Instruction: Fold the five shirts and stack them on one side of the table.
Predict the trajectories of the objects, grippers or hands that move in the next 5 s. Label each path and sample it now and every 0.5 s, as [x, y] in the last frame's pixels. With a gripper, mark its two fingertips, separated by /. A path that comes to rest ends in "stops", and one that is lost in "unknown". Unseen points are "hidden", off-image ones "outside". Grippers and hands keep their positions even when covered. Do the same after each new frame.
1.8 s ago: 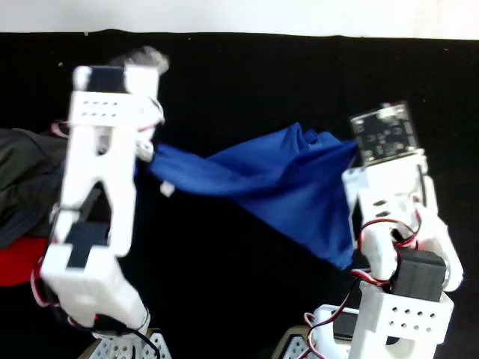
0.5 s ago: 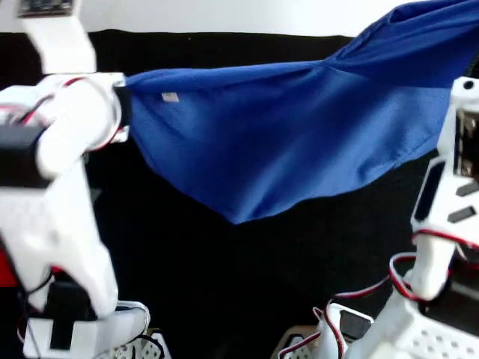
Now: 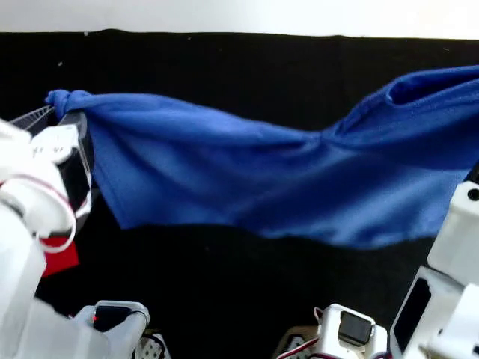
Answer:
blue T-shirt: [292, 166] [311, 165] [293, 202] [282, 171] [276, 134] [271, 152] [271, 168] [273, 178] [273, 180] stops
left gripper: [57, 103]/[70, 104] [87, 116]/[100, 116] [48, 148]/[64, 149] [96, 96]/[108, 97] [130, 51]/[138, 53] [141, 83]/[147, 85] [144, 111]/[150, 114] [147, 133]/[152, 136] [149, 147]/[154, 150] [150, 162]/[155, 165] [149, 175]/[155, 178]
right gripper: outside outside outside [451, 27]/[461, 28] [431, 16]/[439, 17] [383, 69]/[390, 69] [368, 110]/[375, 109] [363, 142]/[369, 141] [361, 167]/[367, 165] [359, 191]/[365, 190] [355, 211]/[361, 210]

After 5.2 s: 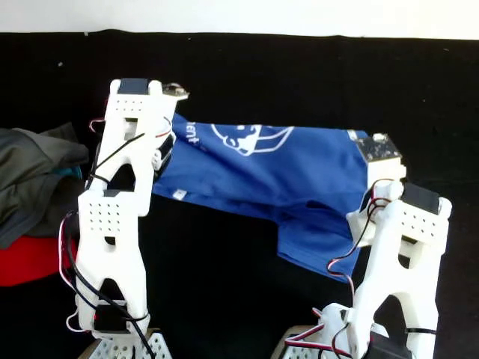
left gripper: [147, 179]/[153, 182] [138, 174]/[151, 183] [129, 153]/[144, 163] [143, 137]/[160, 145] [144, 146]/[162, 150] [133, 143]/[151, 146] [127, 165]/[145, 168] [120, 168]/[138, 171] [131, 169]/[147, 172] [142, 171]/[157, 173] [148, 171]/[163, 174]
right gripper: [352, 217]/[358, 215] [347, 220]/[362, 215] [355, 194]/[371, 190] [350, 160]/[368, 158] [355, 153]/[371, 154] [371, 138]/[387, 139] [355, 140]/[372, 138] [332, 202]/[348, 199] [320, 219]/[336, 214] [308, 236]/[324, 230] [302, 245]/[319, 237]

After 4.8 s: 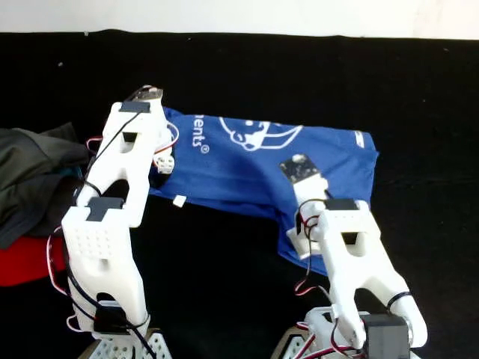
blue T-shirt: [273, 178] [273, 178] [273, 179] [273, 181] [273, 181] [272, 182] [269, 178] [256, 162] stops
left gripper: [148, 171]/[163, 174] [148, 171]/[163, 174] [148, 171]/[163, 174] [148, 171]/[163, 174] [148, 171]/[163, 174] [148, 171]/[163, 174] [148, 171]/[163, 174] [148, 171]/[163, 174] [145, 165]/[161, 166] [141, 158]/[159, 159] [138, 151]/[157, 151]
right gripper: [301, 246]/[317, 239] [304, 244]/[322, 232] [302, 253]/[319, 242] [302, 260]/[319, 248] [305, 256]/[318, 246] [309, 249]/[318, 243] [314, 230]/[320, 226] [330, 161]/[336, 158] [334, 169]/[343, 166] [338, 176]/[350, 173] [341, 184]/[357, 181]

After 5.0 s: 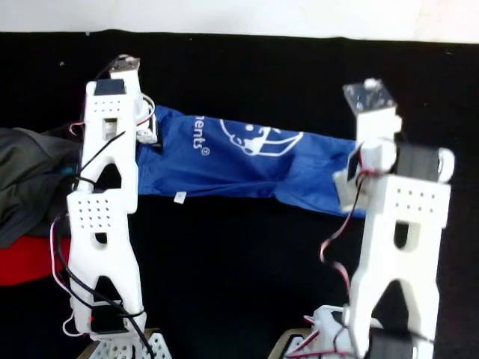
blue T-shirt: [256, 162] [239, 163] [223, 163] [250, 161] [281, 159] [280, 165] stops
left gripper: [138, 151]/[157, 151] [132, 148]/[146, 149] [127, 146]/[134, 146] [209, 132]/[215, 135] [303, 140]/[311, 145] [274, 129]/[295, 139] [262, 163]/[280, 174] [296, 165]/[312, 179] [299, 183]/[314, 197] [261, 156]/[279, 167] [232, 174]/[248, 184]
right gripper: [341, 184]/[357, 181] [345, 215]/[359, 213] [348, 245]/[362, 246] [350, 268]/[360, 268] stops

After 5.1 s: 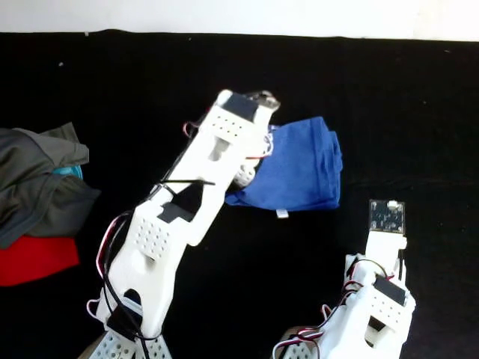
left gripper: [227, 180]/[242, 190] [223, 146]/[240, 154] [222, 134]/[239, 140] [222, 137]/[237, 140] [222, 138]/[237, 141] [222, 138]/[237, 141] [222, 138]/[237, 140] [209, 128]/[224, 131] [198, 125]/[213, 128] [188, 123]/[204, 127] [182, 123]/[197, 126]
right gripper: [352, 268]/[361, 268] [359, 251]/[369, 253] [352, 238]/[362, 240] [334, 228]/[345, 228] [320, 216]/[331, 215] [310, 202]/[321, 200] [323, 211]/[335, 210] [335, 167]/[347, 167] [330, 148]/[342, 146] [321, 137]/[333, 136] [313, 131]/[325, 129]

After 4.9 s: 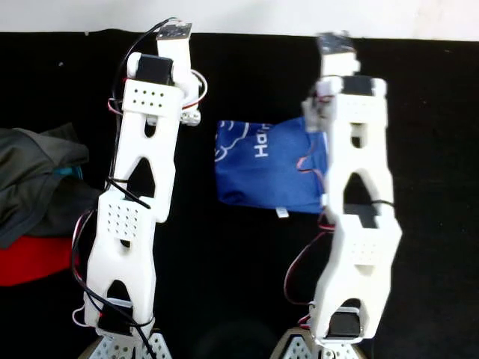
blue T-shirt: [278, 165] [278, 166] [279, 166] [280, 168] [283, 170] [286, 172] [286, 171] [286, 171] [283, 168] stops
left gripper: [181, 122]/[196, 126] [185, 125]/[200, 129] [189, 128]/[204, 132] [197, 136]/[212, 141] [211, 152]/[225, 158] [225, 168]/[238, 175] [231, 155]/[244, 161] [235, 135]/[249, 139] [225, 126]/[239, 130] [194, 115]/[209, 119] [150, 144]/[165, 147]
right gripper: [314, 129]/[326, 127] [311, 137]/[323, 134] [308, 144]/[320, 141] [310, 148]/[322, 145] [321, 147]/[332, 145] [331, 146]/[342, 144] [333, 144]/[344, 142] [332, 141]/[344, 140] [336, 139]/[347, 138] [321, 151]/[332, 150] [302, 161]/[313, 159]

